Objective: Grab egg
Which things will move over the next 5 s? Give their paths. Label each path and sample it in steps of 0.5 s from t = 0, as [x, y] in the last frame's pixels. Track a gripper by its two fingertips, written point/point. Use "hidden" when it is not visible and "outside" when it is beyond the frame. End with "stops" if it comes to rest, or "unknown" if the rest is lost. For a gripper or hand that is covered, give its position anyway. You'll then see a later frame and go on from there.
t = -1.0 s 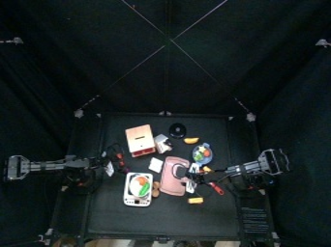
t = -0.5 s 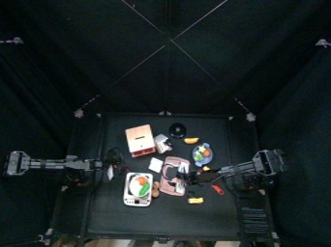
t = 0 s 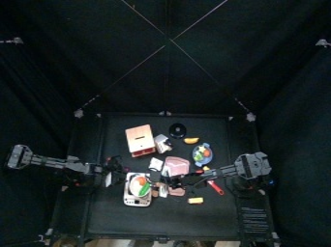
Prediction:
red-orange cylindrical toy: [110, 162] [117, 161] [117, 160] [116, 161] [114, 162] stops
robot's left gripper: [128, 171]/[128, 181] [125, 179]/[124, 189] [126, 178]/[125, 188] [128, 178]/[127, 189] [128, 177]/[127, 187] [128, 177]/[127, 187] [128, 177]/[127, 188] [128, 177]/[128, 187] stops
robot's right gripper: [153, 188]/[155, 176] [141, 191]/[143, 179] [135, 192]/[138, 180] [134, 192]/[137, 181] [133, 192]/[136, 181] [133, 193]/[136, 182] [131, 193]/[135, 182] [131, 193]/[134, 182] [131, 193]/[134, 182] [131, 192]/[135, 181] [134, 190]/[137, 180]

